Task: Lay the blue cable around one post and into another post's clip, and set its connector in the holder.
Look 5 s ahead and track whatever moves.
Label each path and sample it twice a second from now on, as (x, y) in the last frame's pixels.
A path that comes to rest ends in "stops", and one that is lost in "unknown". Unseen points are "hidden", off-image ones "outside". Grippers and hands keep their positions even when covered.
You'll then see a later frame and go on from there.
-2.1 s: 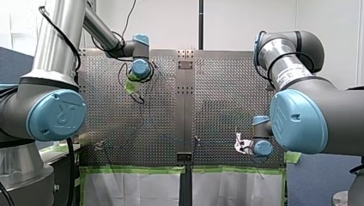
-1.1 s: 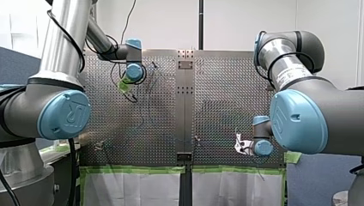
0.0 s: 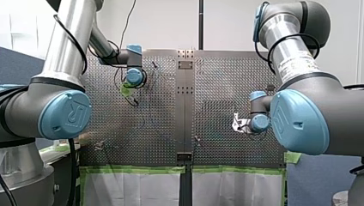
blue cable: (167, 128) (169, 124) (171, 119) (173, 116) (176, 112) stops
robot's right gripper: (248, 129) (249, 110) (251, 98) (255, 82) (265, 71) (273, 74) (272, 80) (274, 87) (275, 82) (274, 86) (272, 87)

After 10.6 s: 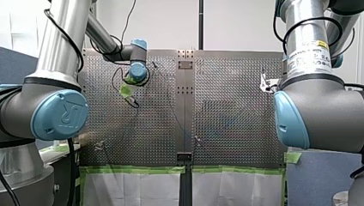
robot's left gripper: (140, 82) (140, 80) (141, 62) (140, 40) (136, 27) (135, 34) (138, 43) (139, 43) (139, 43) (139, 45) (146, 57)

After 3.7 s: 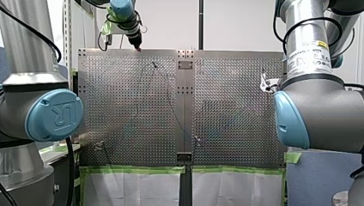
robot's left gripper: (139, 43) (139, 43) (140, 49) (151, 67) (154, 91) (151, 107) (147, 115) (141, 124) (134, 140) (140, 132) (142, 126)

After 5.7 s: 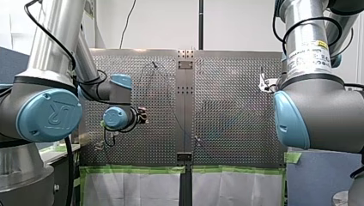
robot's left gripper: (144, 117) (145, 110) (145, 103) (145, 98) (145, 99) (144, 99) (143, 99) stops
robot's right gripper: (270, 87) (270, 87) (270, 87) (268, 87) (267, 87) (266, 87) (264, 87) (262, 89) stops

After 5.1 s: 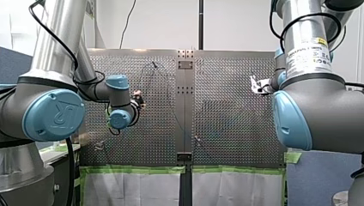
robot's left gripper: (141, 100) (140, 100) (140, 103) (141, 109) (143, 116) (139, 122) (138, 122) (137, 122) (134, 126) (131, 129) (130, 129)
robot's right gripper: (261, 90) (258, 87) (245, 92) (234, 99) (224, 105) (207, 105) (207, 108) (208, 110) (201, 116) (199, 118) (195, 127)

